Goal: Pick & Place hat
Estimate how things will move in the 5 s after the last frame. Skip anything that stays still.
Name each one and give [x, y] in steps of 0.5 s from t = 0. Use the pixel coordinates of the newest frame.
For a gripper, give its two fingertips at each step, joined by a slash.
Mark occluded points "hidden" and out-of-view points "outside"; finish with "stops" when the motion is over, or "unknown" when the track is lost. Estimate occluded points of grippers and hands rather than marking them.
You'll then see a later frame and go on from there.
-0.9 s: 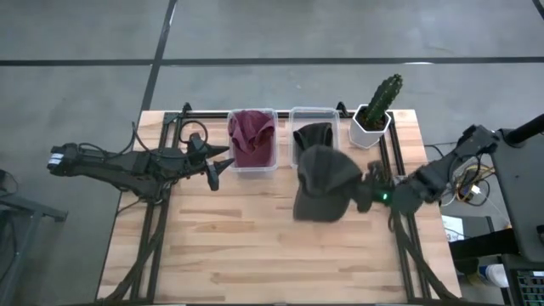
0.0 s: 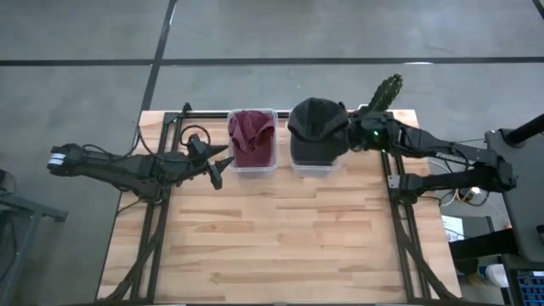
dark gray baseball cap: [318, 130] [314, 131] [314, 133] [315, 136] [315, 138] stops
robot's left gripper: [228, 146]/[234, 155] [227, 147]/[234, 155] [226, 145]/[232, 154] [224, 143]/[230, 152] [223, 143]/[230, 152] [223, 142]/[229, 151] [222, 142]/[228, 150] [212, 148]/[216, 159] [206, 152]/[209, 163] [205, 156]/[207, 166] [211, 163]/[213, 173]
robot's right gripper: [327, 132]/[327, 132] [324, 130]/[324, 130] [324, 133]/[324, 133] [324, 135]/[328, 134] [333, 133]/[337, 131] [327, 126]/[328, 125] [335, 128]/[335, 128] [345, 143]/[345, 143] [342, 153]/[342, 153] [348, 159]/[348, 159] [346, 163]/[346, 163]

